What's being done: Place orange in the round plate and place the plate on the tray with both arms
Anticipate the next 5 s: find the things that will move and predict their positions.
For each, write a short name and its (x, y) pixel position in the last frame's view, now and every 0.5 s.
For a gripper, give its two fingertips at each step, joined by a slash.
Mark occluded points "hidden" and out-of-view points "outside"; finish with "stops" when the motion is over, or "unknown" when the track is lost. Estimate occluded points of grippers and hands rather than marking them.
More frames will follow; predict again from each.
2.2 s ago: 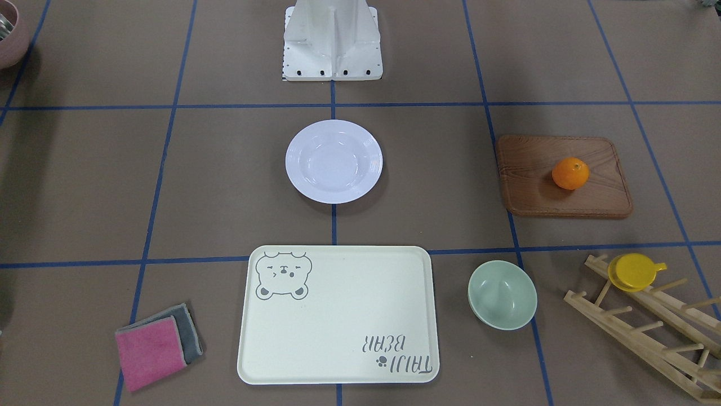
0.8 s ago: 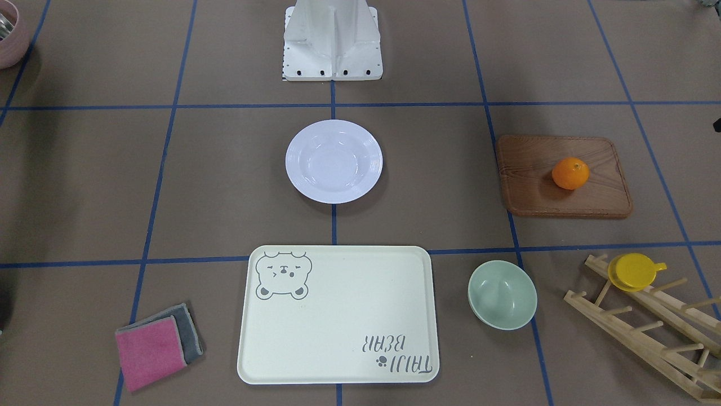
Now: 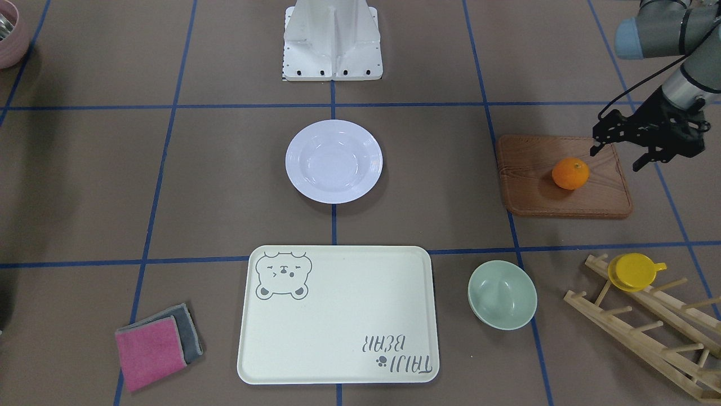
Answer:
orange: (570, 174) (570, 174) (570, 174) (569, 173) (558, 171) (502, 163) (438, 160) (363, 167) (342, 168) stops
robot's left gripper: (635, 169)/(595, 155) (599, 168)/(561, 157) (592, 171)/(555, 161) (588, 181)/(551, 171) (575, 180)/(545, 171) (543, 169)/(512, 162) (435, 161)/(403, 158) (365, 170)/(334, 171) (353, 176)/(322, 175) (358, 168)/(320, 165) (442, 176)/(400, 169)

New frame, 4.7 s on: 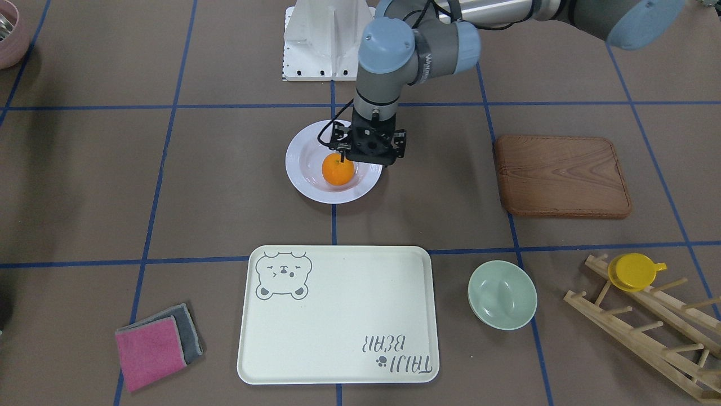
orange: (338, 169) (338, 169) (338, 169) (338, 169) (338, 169) (338, 169) (338, 169) (338, 169) (343, 174) (348, 178) (356, 181)
robot's left gripper: (384, 169)/(344, 164) (520, 183)/(475, 173) (679, 175)/(629, 159) outside outside stops
robot's right gripper: outside outside (70, 164)/(29, 180) (157, 158)/(122, 169) (228, 141)/(198, 146) (284, 133)/(259, 135) (303, 143)/(280, 143) (314, 152)/(292, 151) (315, 155)/(302, 154) (312, 157)/(306, 157) (312, 153)/(311, 153)

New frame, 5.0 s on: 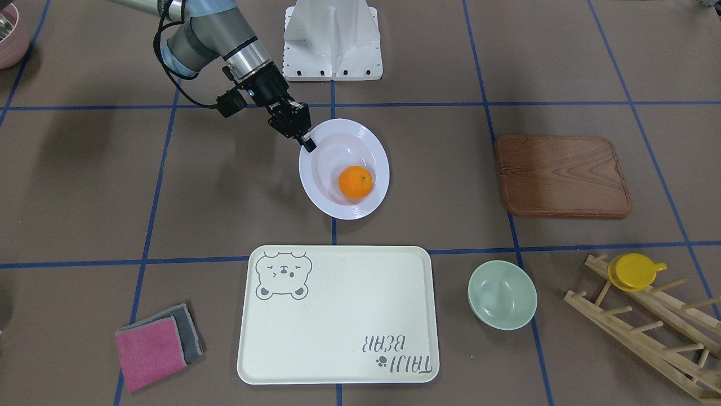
orange: (356, 182) (365, 178) (359, 241) (350, 314) (341, 328) (332, 311) (327, 301) (328, 300) (328, 311) stops
white round plate: (345, 169) (353, 163) (350, 225) (345, 296) (343, 319) stops
robot's right gripper: (312, 152)/(311, 153) (316, 144)/(315, 145) (317, 190)/(317, 190) (318, 271)/(318, 270) (319, 287)/(317, 285) (327, 246)/(298, 242) (255, 224)/(210, 223) (112, 226)/(58, 234) outside outside outside

